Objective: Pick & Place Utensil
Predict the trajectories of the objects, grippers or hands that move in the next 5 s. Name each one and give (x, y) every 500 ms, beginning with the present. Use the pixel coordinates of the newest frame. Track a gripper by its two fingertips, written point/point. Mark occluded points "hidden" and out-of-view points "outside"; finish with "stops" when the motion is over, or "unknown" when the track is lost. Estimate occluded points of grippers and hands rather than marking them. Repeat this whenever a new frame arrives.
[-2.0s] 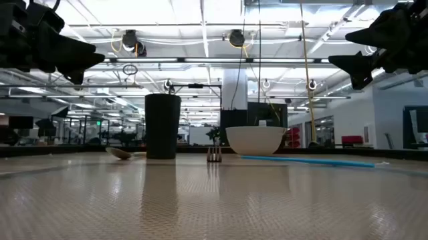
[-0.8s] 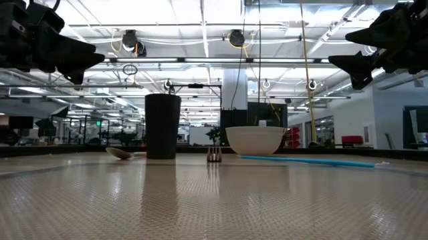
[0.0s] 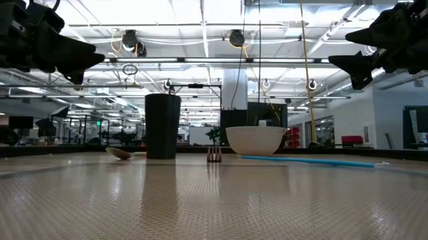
robot's left gripper: (104, 58)/(95, 49) (104, 58)/(95, 49) (104, 58)/(95, 49) (104, 58)/(95, 49) (104, 58)/(96, 49) (102, 20)/(93, 5) (95, 3)/outside (100, 11)/outside outside (92, 4)/outside (100, 15)/(94, 0)
robot's right gripper: (344, 44)/(329, 64) (344, 44)/(329, 64) (344, 44)/(329, 64) (344, 44)/(329, 64) (344, 34)/(329, 57) outside/(333, 30) (338, 13)/(327, 41) (337, 14)/(327, 41) outside/(331, 26) outside (276, 29)/(286, 44)

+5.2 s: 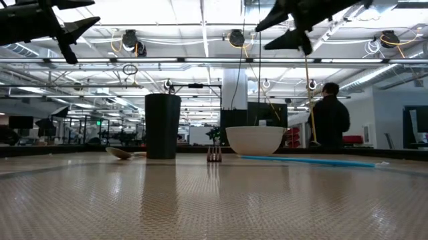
white bowl: (255, 140) (255, 140) (255, 140) (255, 140) (255, 140) (255, 140) (253, 139) (253, 134) (253, 120) (270, 72) (294, 56)
robot's left gripper: (100, 17)/(95, 2) (101, 19)/(96, 4) (102, 19)/(96, 4) (102, 21)/(97, 6) (102, 21)/(97, 6) (103, 24)/(99, 9) (104, 26)/(100, 11) (105, 26)/(100, 11) (105, 27)/(100, 12) (104, 23)/(99, 8) (104, 23)/(99, 8)
robot's right gripper: (255, 35)/(264, 51) (265, 77)/(277, 82) (259, 96)/(270, 102) (272, 109)/(285, 113) (267, 124)/(281, 128) (278, 140)/(289, 143) (271, 138)/(277, 140) (273, 138)/(274, 139) (271, 124)/(272, 124) (281, 89)/(281, 89) (295, 84)/(295, 85)

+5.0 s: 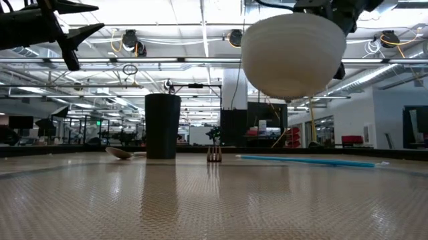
white bowl: (294, 56) (305, 64) (308, 58) (324, 60) (338, 71) (339, 104) (336, 109) (333, 116) (332, 120) stops
robot's left gripper: (104, 23)/(99, 8) outside outside outside outside outside outside (166, 18)/outside (197, 63)/(212, 39) (211, 100)/(232, 81) (218, 103)/(239, 85)
robot's right gripper: (295, 84)/(295, 85) (301, 100)/(302, 100) (299, 94)/(299, 95) (312, 93)/(312, 93) (301, 117)/(301, 118) (303, 133)/(303, 133) (304, 131)/(303, 135) (304, 128)/(301, 137) (301, 125)/(298, 135) (297, 120)/(294, 131) (296, 120)/(294, 131)

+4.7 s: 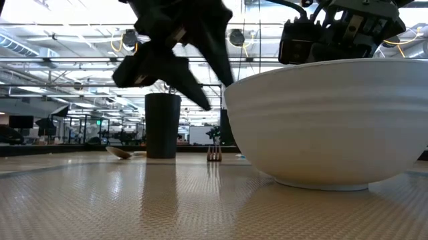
white bowl: (332, 122) (332, 122) (328, 118) (320, 91) (258, 70) (160, 73) (125, 101) (123, 120) stops
robot's left gripper: (207, 105)/(228, 88) (225, 118)/(247, 99) (218, 133)/(241, 117) (225, 127)/(227, 126) (185, 117)/(186, 117) (98, 103)/(98, 103) (108, 106)/(108, 106) (91, 125)/(93, 125) (104, 124)/(108, 123) (114, 124)/(127, 118) (132, 57)/(144, 47)
robot's right gripper: (297, 120)/(294, 131) (295, 119)/(293, 130) (290, 84)/(287, 99) (303, 41)/(299, 55) (314, 52)/(311, 63) (314, 57)/(312, 66) (314, 56)/(312, 66) (314, 56)/(312, 66) (314, 57)/(312, 66) (322, 75)/(320, 84) (311, 61)/(309, 71)

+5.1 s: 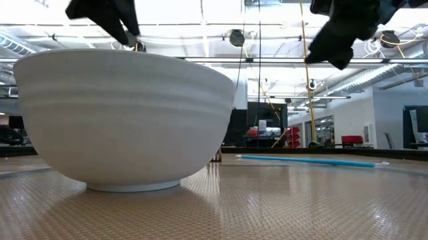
robot's left gripper: (128, 46)/(139, 38) (130, 70)/(138, 68) (130, 84)/(136, 82) (127, 116)/(135, 112) (138, 131)/(147, 126) (139, 151)/(149, 147) (143, 152)/(153, 148) (132, 157)/(141, 155) (119, 159)/(127, 158) (117, 160)/(121, 159) (117, 158)/(119, 159)
robot's right gripper: (306, 54)/(304, 65) (270, 24)/(271, 36) (268, 21)/(270, 34) (267, 22)/(269, 35) (266, 24)/(269, 37) (265, 29)/(268, 41) (266, 34)/(269, 45) stops

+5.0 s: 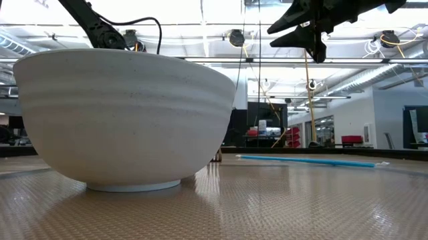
metal spoon with wooden handle: hidden hidden hidden hidden hidden hidden hidden hidden hidden (122, 37) (129, 19)
robot's left gripper: (117, 158)/(119, 159) (121, 140)/(121, 140) (119, 141)/(125, 141) (105, 154)/(111, 154) (104, 161)/(106, 162) (104, 157)/(105, 158) (106, 145)/(108, 146) (116, 118)/(118, 117) (133, 71)/(135, 68) (145, 33)/(146, 29) (156, 13)/(157, 8)

